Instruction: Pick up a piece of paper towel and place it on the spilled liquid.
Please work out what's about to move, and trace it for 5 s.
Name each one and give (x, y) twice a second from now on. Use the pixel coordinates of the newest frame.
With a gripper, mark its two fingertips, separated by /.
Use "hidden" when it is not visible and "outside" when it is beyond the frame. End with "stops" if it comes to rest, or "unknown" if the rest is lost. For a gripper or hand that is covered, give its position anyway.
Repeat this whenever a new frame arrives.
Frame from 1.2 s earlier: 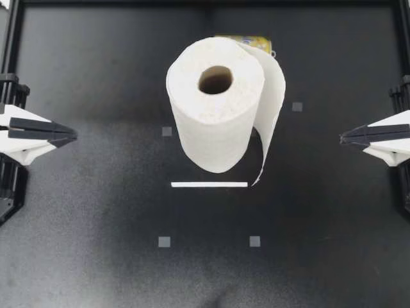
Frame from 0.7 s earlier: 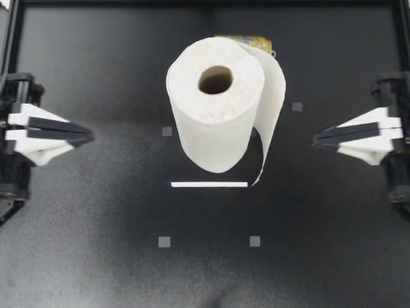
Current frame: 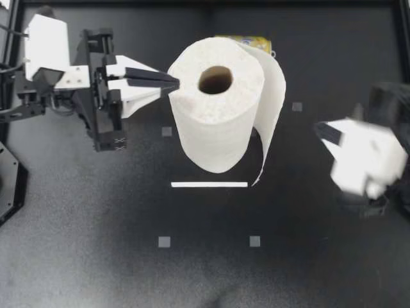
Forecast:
white paper towel sheet: (264, 103) (264, 103) (264, 103) (265, 103) (267, 103) (267, 104) (279, 110) (295, 115) (310, 113) (310, 109) (306, 105)
left gripper: (179, 81)/(179, 85) (187, 78)/(187, 82) (193, 75)/(193, 79) (193, 75)/(193, 79) (192, 75)/(192, 79) (193, 75)/(193, 79) (194, 73)/(193, 77) (193, 70)/(192, 74) (193, 70)/(192, 74) (191, 70)/(191, 73) (189, 69)/(188, 73)
right gripper: (315, 130)/(316, 124) (286, 148)/(305, 134) (261, 156)/(298, 138) (258, 126)/(300, 119) (265, 99)/(295, 97) (279, 96)/(286, 96) (299, 99)/(307, 99) (331, 99)/(339, 99) (362, 96)/(369, 93) (362, 84)/(368, 80) (354, 69)/(360, 66)

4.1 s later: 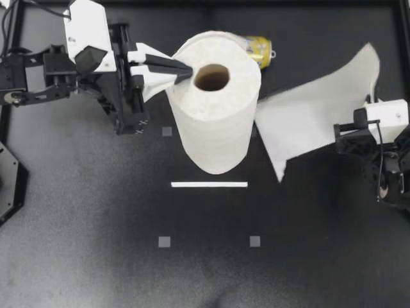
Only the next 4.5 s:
white paper towel sheet: (313, 113) (309, 108) (306, 104) (303, 98) (300, 86) (300, 81) stops
left gripper: (193, 70)/(192, 74) (191, 69)/(190, 73) (189, 69)/(188, 73) (187, 69)/(186, 73) (187, 69)/(186, 73) (187, 69)/(186, 73) (187, 68)/(187, 71) (179, 66)/(179, 70) (152, 75)/(152, 80) (131, 90)/(131, 94)
right gripper: (368, 96)/(375, 92) (361, 81)/(366, 77) (353, 66)/(358, 63) (342, 51)/(347, 48) (321, 35)/(325, 32) (311, 28)/(315, 25) (312, 25)/(321, 19) (300, 23)/(318, 7) (298, 63)/(311, 43) (306, 105)/(307, 93)

